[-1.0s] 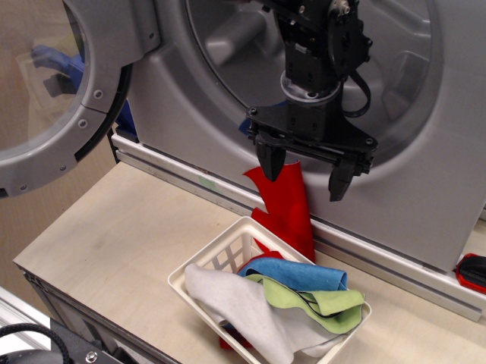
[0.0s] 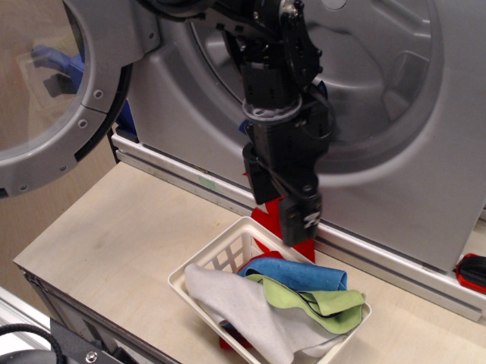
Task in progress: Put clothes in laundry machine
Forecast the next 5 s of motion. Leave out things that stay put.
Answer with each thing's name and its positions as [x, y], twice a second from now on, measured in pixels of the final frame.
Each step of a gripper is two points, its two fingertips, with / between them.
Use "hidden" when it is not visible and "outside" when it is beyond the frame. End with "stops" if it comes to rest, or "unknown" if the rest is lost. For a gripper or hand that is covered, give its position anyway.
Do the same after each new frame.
light grey cloth: [260, 315] [260, 315] [260, 315] [259, 318] [262, 318] [273, 300] [277, 257] [278, 216] [287, 152] [307, 104] [319, 83]
green cloth with black trim: [313, 303] [313, 303] [313, 303] [314, 306] [319, 309] [332, 287] [342, 234] [350, 181] [355, 106] [367, 56] [371, 36]
light blue cloth: [295, 281] [295, 281] [295, 281] [295, 284] [295, 288] [303, 288] [298, 271] [297, 238] [304, 209] [313, 158] [324, 139]
white plastic basket: [267, 302] [267, 302] [267, 302] [267, 302] [267, 302] [277, 299] [280, 296] stops
red cloth with black trim: [263, 299] [263, 299] [263, 299] [263, 302] [266, 307] [278, 307] [284, 301] [286, 298] stops
black robot gripper: [264, 203]/[295, 244] [264, 239]/[256, 291] [276, 267]/[255, 324] [276, 287]/[252, 340] [278, 303]/[260, 347] [280, 301]/[272, 318] [281, 265]/[276, 277] [283, 227]/[277, 239] [298, 165]/[293, 177] [322, 118]/[319, 129] [337, 96]/[335, 108]

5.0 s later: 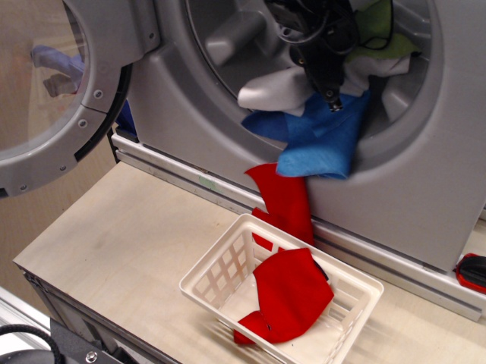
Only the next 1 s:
light grey cloth: [319, 83] [305, 99] [290, 115]
green cloth with black trim: [371, 36] [360, 51] [349, 65]
black robot gripper: [337, 96]/[335, 108] [326, 84]/[335, 107] [314, 72]/[334, 107]

